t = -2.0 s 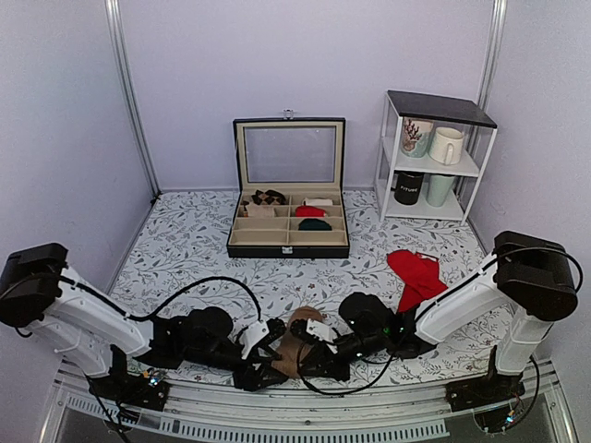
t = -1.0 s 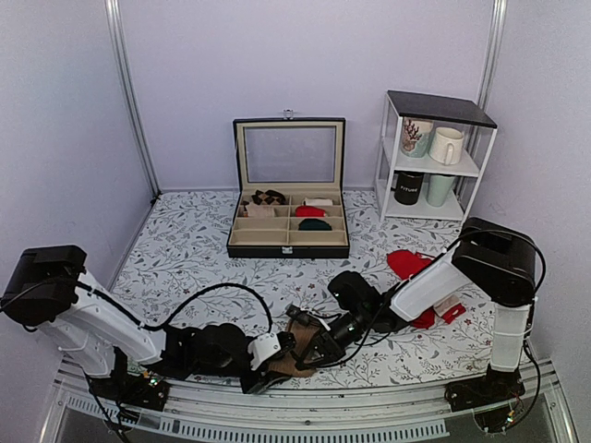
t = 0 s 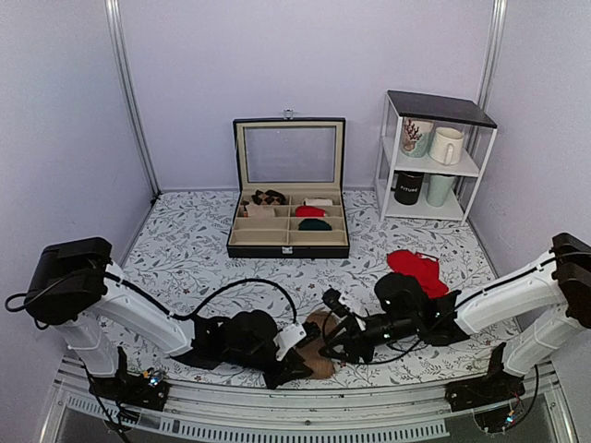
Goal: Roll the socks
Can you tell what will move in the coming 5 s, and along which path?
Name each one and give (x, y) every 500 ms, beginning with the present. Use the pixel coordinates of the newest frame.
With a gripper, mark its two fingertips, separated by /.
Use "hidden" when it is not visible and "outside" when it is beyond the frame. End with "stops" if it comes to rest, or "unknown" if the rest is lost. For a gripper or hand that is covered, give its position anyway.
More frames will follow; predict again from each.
robot's left gripper: (306, 369)/(308, 373) (307, 370)/(309, 373) (307, 370)/(309, 373) (307, 369)/(309, 373) (290, 334)/(302, 363) (293, 352)/(301, 382) (299, 361)/(302, 377) (299, 355)/(306, 387) (301, 360)/(304, 377) (304, 366)/(304, 368) (312, 365)/(313, 366)
robot's right gripper: (320, 354)/(324, 342) (313, 379)/(317, 359) (314, 379)/(318, 361) (315, 372)/(317, 367) (314, 368)/(316, 365) (313, 370)/(315, 367) (315, 369)/(316, 367) (314, 370)/(315, 368) (313, 370)/(314, 369) (312, 369)/(316, 365) (345, 366)/(355, 348)

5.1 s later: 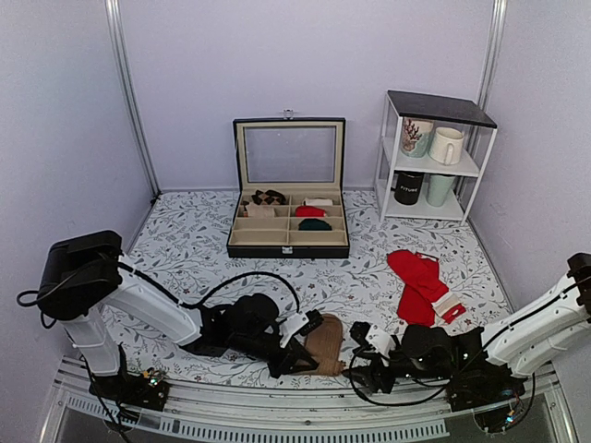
robot's left gripper: (312, 364)/(313, 365) (312, 365)/(313, 366) (312, 365)/(313, 366) (286, 343)/(294, 370) (297, 350)/(302, 382) (301, 357)/(305, 383) (304, 366)/(305, 368) (308, 367)/(308, 368) (308, 366)/(308, 367) (308, 366)/(308, 367) (287, 355)/(291, 372)
robot's right gripper: (342, 372)/(352, 352) (325, 374)/(334, 351) (323, 371)/(326, 364) (326, 368)/(329, 363) (321, 370)/(323, 367) (322, 370)/(324, 368) (321, 370)/(322, 367) (331, 354)/(339, 339) (322, 374)/(328, 355) (324, 366)/(326, 362) (325, 364)/(326, 361)

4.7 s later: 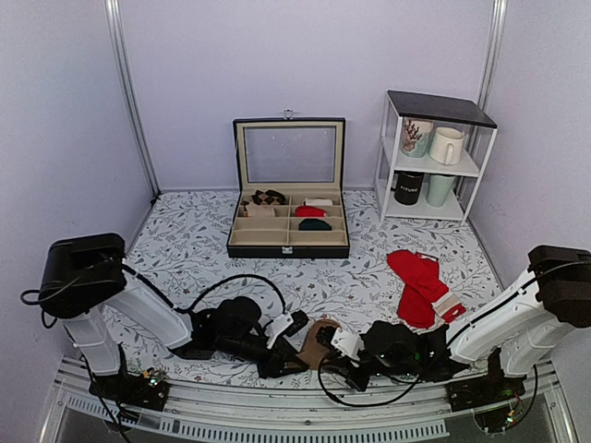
brown sock: (318, 348) (312, 347) (309, 348) (309, 348) (310, 348) (319, 348) (333, 349) (335, 356) (334, 358) (329, 361) (324, 365)
robot's left gripper: (303, 360)/(306, 368) (285, 358)/(289, 375) (292, 355)/(295, 376) (287, 345)/(293, 369) (296, 351)/(301, 372) (304, 358)/(304, 360) (319, 360)/(320, 362) (319, 364)/(320, 366) (321, 365)/(321, 366) (298, 348)/(301, 366) (304, 357)/(305, 379)
robot's right gripper: (323, 366)/(325, 362) (318, 365)/(320, 362) (317, 365)/(318, 362) (317, 365)/(318, 362) (316, 365)/(318, 362) (317, 366)/(319, 362) (335, 349)/(345, 334) (330, 374)/(340, 353) (334, 367)/(337, 361) (337, 371)/(340, 368) (325, 379)/(327, 376)

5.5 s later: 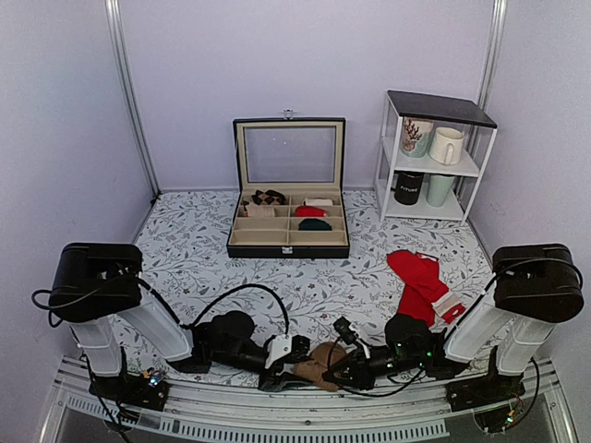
robot's left gripper: (312, 363)/(312, 383) (316, 373)/(316, 375) (320, 366)/(320, 367) (318, 364)/(319, 366) (319, 365)/(320, 367) (318, 360)/(318, 363) (301, 347)/(300, 387) (307, 354)/(305, 382) (310, 362)/(309, 384) (310, 368)/(310, 378) (295, 364)/(295, 378)
robot's right gripper: (326, 379)/(328, 377) (325, 379)/(328, 375) (343, 359)/(354, 346) (338, 380)/(350, 357) (327, 384)/(338, 365) (332, 379)/(336, 374) (323, 383)/(326, 379) (321, 384)/(324, 380) stops

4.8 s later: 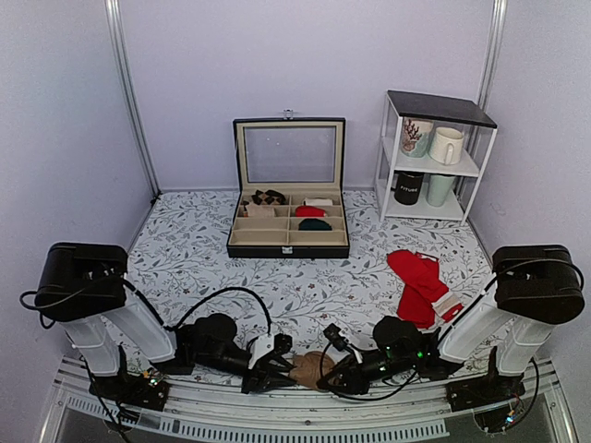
robot's left gripper: (295, 371)/(295, 383) (299, 358)/(299, 373) (306, 359)/(304, 397) (307, 366)/(307, 382) (308, 372)/(309, 374) (310, 370)/(311, 371) (311, 369)/(312, 370) (311, 369)/(312, 370) (311, 370)/(312, 372) (307, 363)/(307, 366) (292, 356)/(293, 367)
robot's right gripper: (321, 386)/(323, 382) (319, 385)/(321, 382) (319, 385)/(321, 382) (319, 386)/(321, 383) (320, 385)/(322, 381) (326, 373)/(335, 361) (340, 372)/(349, 350) (323, 385)/(331, 361) (320, 382)/(325, 368) (319, 379)/(322, 373) (319, 378)/(321, 374)

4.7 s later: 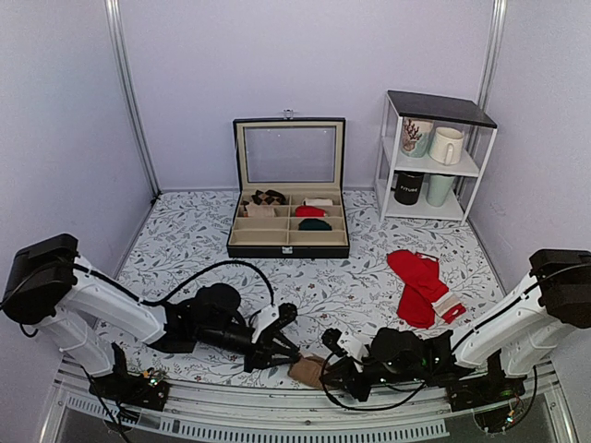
robot's left gripper: (298, 351)/(299, 359) (295, 360)/(295, 381) (286, 338)/(291, 383) (264, 301)/(283, 343) (293, 352)/(296, 388) (298, 357)/(300, 383) (298, 368)/(299, 378) (299, 370)/(300, 372) stops
robot's right gripper: (322, 379)/(324, 375) (317, 377)/(319, 374) (317, 376)/(319, 373) (316, 376)/(318, 372) (316, 375)/(318, 372) (316, 375)/(317, 372) (314, 375)/(316, 372) (311, 374)/(317, 366) (322, 361)/(333, 340) (326, 374)/(331, 348) (318, 379)/(323, 352)

